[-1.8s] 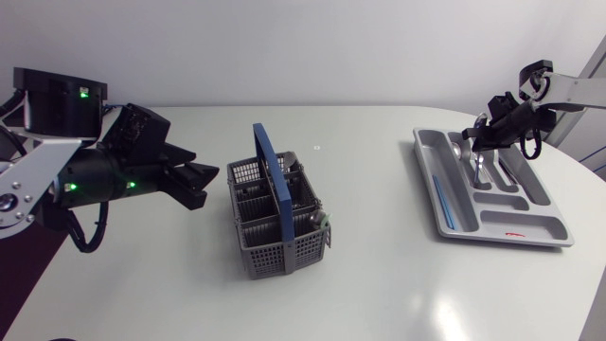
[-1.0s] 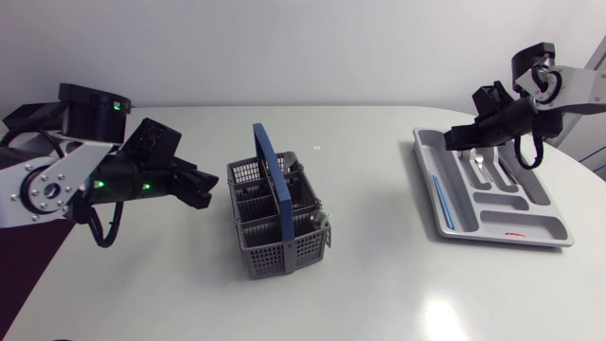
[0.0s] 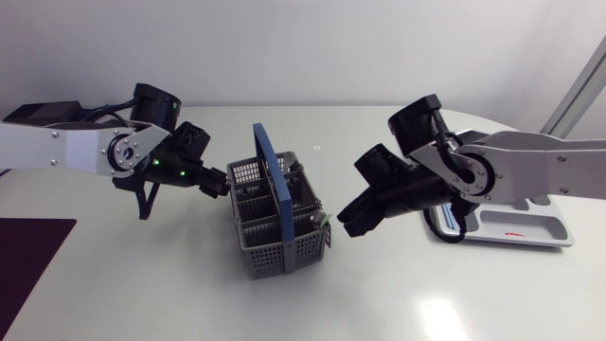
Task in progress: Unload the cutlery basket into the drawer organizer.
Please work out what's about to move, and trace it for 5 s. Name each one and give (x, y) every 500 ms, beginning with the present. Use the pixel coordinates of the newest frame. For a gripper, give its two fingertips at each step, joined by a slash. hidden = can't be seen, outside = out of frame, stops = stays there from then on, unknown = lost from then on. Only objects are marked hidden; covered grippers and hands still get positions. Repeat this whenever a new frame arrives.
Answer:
light green plastic spoon: (319, 232) (307, 239) (295, 247) (288, 251) hidden hidden hidden hidden (283, 238) (287, 192) (314, 177)
small metal spoon: (311, 230) (302, 235) (294, 240) (289, 243) hidden hidden hidden hidden hidden (292, 236) (292, 236)
white plastic spoon: (289, 170) (301, 174) (313, 178) (320, 181) stops
robot's left gripper: (207, 172)/(228, 183) (240, 157)/(259, 167) (189, 98)/(214, 117) (266, 155)/(285, 197) (286, 214)/(297, 254) (285, 229)/(293, 264) (288, 237)/(293, 258) (293, 242)/(293, 245) (287, 224)/(288, 225) (277, 166)/(278, 167) (310, 158)/(311, 158)
robot's right gripper: (338, 221)/(353, 209) (308, 246)/(322, 232) (336, 246)/(353, 228) (364, 255)/(383, 233) (370, 260)/(388, 238) (369, 262)/(387, 239) (369, 265)/(388, 242) (369, 266)/(388, 243) (368, 266)/(386, 242) (366, 245)/(386, 218) (333, 205)/(361, 175)

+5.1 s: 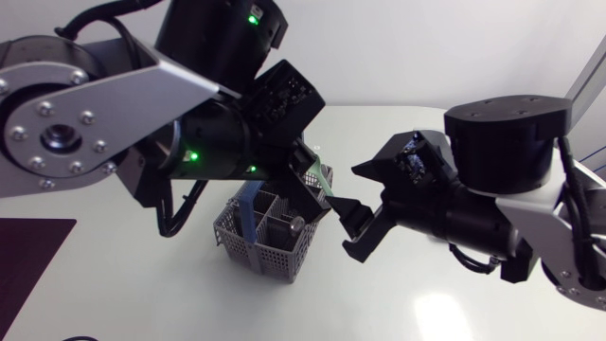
light green plastic spoon: (321, 176) (327, 172) (331, 171) (355, 177) (412, 189) (481, 203) (516, 219) (517, 229) stops
white plastic spoon: (320, 181) hidden hidden (320, 181) (320, 181) (320, 181) (320, 181) (320, 181) (320, 181) (325, 184) (330, 188)
robot's left gripper: (315, 158)/(316, 158) (322, 156)/(323, 156) (322, 156)/(322, 156) (305, 122)/(332, 136) (265, 114)/(296, 133) (238, 151)/(266, 178) (227, 173)/(253, 201) (216, 187)/(241, 217) (189, 206)/(214, 234) (191, 234)/(213, 259) (204, 230)/(221, 247)
robot's right gripper: (324, 201)/(353, 171) (320, 179)/(339, 159) (325, 176)/(327, 174) (328, 188)/(330, 186) (405, 188)/(406, 186) (474, 205)/(474, 203) (503, 224)/(503, 222) (512, 234)/(511, 219) (472, 218)/(476, 184) (364, 205)/(376, 179) (335, 164)/(341, 158)

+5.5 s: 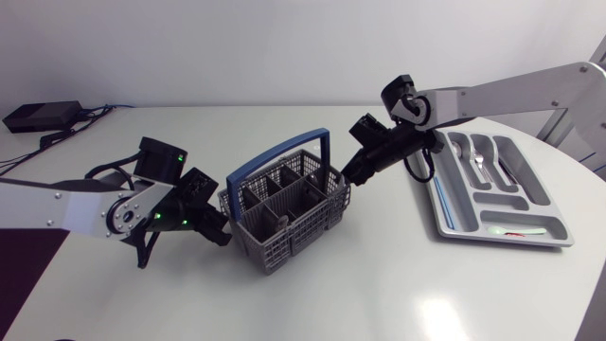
gray cutlery basket with blue handle: (285, 205) (299, 207) (298, 207) (298, 207) (297, 207) (297, 207) (297, 207) (297, 207) (295, 207) (299, 208) (304, 208)
small metal spoon: (279, 232) (264, 224) hidden hidden hidden hidden hidden hidden hidden hidden (268, 177)
white plastic spoon: (336, 191) (348, 228) (346, 228) (344, 228) (343, 228) (343, 228) (343, 228) (342, 229) (340, 229) (344, 229) (351, 230)
small metal spoon: (317, 189) (330, 213) (328, 213) (326, 213) (325, 213) (325, 213) (325, 213) (324, 214) (323, 214) (327, 214) (334, 215)
robot's left gripper: (218, 208)/(232, 220) (230, 180)/(243, 189) (201, 163)/(217, 176) (248, 186)/(264, 212) (266, 198)/(281, 218) (255, 192)/(268, 209) (245, 193)/(255, 205) (236, 194)/(245, 204) (238, 201)/(239, 203) (235, 189)/(236, 190) (237, 151)/(237, 152)
robot's right gripper: (333, 185)/(335, 182) (352, 223)/(353, 220) (361, 214)/(369, 206) (375, 210)/(391, 193) (377, 212)/(393, 194) (371, 214)/(387, 196) (371, 214)/(388, 196) (374, 223)/(391, 204) (376, 227)/(393, 206) (366, 232)/(387, 203) (352, 234)/(375, 194)

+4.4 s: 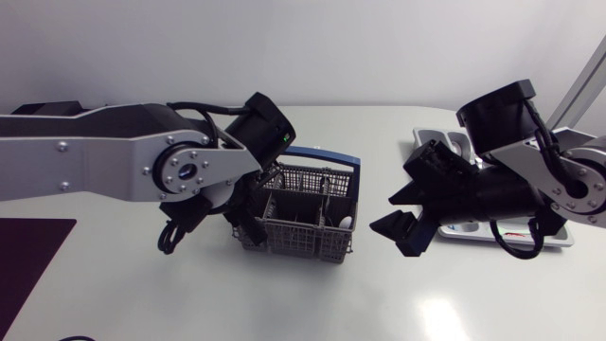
small metal spoon: hidden (259, 170) (300, 206) (328, 232) (333, 232) (350, 236) (411, 236) (482, 232) (506, 230) stops
robot's left gripper: (236, 194)/(236, 195) (233, 153)/(233, 154) (269, 190)/(270, 190) (299, 216)/(299, 216) (303, 215)/(304, 216) (300, 194)/(319, 206) (294, 154)/(320, 169) (317, 183)/(342, 205) (323, 193)/(346, 216) (331, 200)/(354, 223) (345, 205)/(364, 226)
robot's right gripper: (369, 231)/(390, 204) (356, 231)/(378, 194) (330, 240)/(351, 191) (322, 240)/(335, 206) (324, 230)/(326, 225) (330, 235)/(330, 235) (402, 234)/(403, 234) (469, 244)/(469, 244) (512, 227)/(512, 225) (512, 230)/(512, 218) (495, 249)/(498, 226)

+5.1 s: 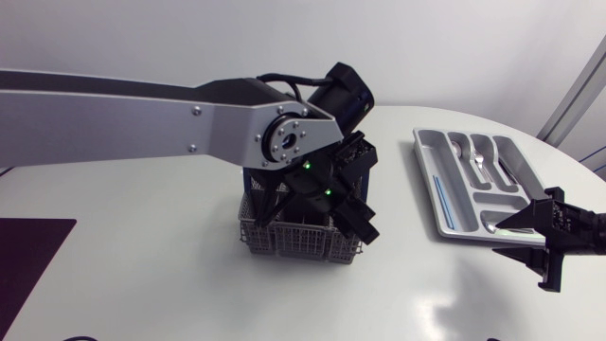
white plastic spoon: hidden hidden hidden (351, 222) (365, 229) (378, 236) (398, 243) (423, 250) (505, 230) (532, 213) (516, 225)
robot's left gripper: (346, 207)/(364, 227) (352, 215)/(362, 225) (355, 221)/(356, 223) (361, 194)/(361, 194) (375, 202)/(376, 203) (388, 237)/(389, 238) (388, 239)/(392, 244) (352, 189)/(373, 206) (337, 182)/(355, 200) (331, 183)/(347, 200) (325, 192)/(340, 209)
robot's right gripper: (491, 253)/(494, 229) (482, 264)/(486, 238) (481, 262)/(486, 235) (468, 265)/(473, 234) (422, 264)/(424, 224) (380, 262)/(381, 235) (372, 260)/(372, 259) (416, 257)/(416, 257) (503, 232)/(503, 232) (531, 213)/(531, 213) (516, 232)/(517, 230)

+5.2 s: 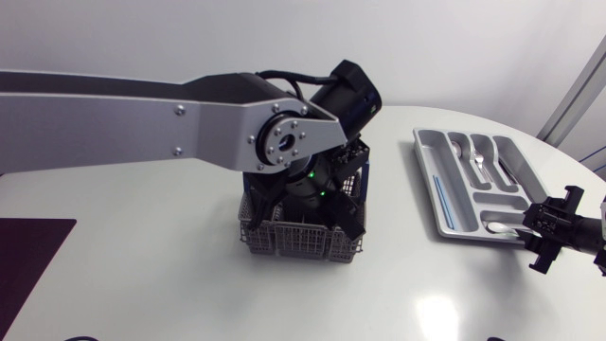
small metal spoon: hidden hidden hidden hidden hidden hidden (361, 196) (364, 200) (365, 199) (370, 199) (425, 207)
robot's left gripper: (326, 195)/(340, 212) (329, 203)/(338, 213) (333, 201)/(340, 209) (338, 198)/(340, 200) (343, 198)/(344, 199) (352, 150)/(353, 151) (346, 152)/(347, 153) (349, 160)/(350, 161) (349, 159)/(350, 159) (338, 154)/(351, 161) (269, 86)/(298, 94)
robot's right gripper: (514, 236)/(523, 218) (508, 250)/(529, 219) (499, 256)/(522, 225) (499, 256)/(522, 224) (498, 257)/(522, 224) (483, 256)/(507, 221) (408, 236)/(430, 197) (359, 208)/(378, 180) (350, 194)/(353, 190) (354, 195)/(354, 194) (414, 211)/(414, 211)

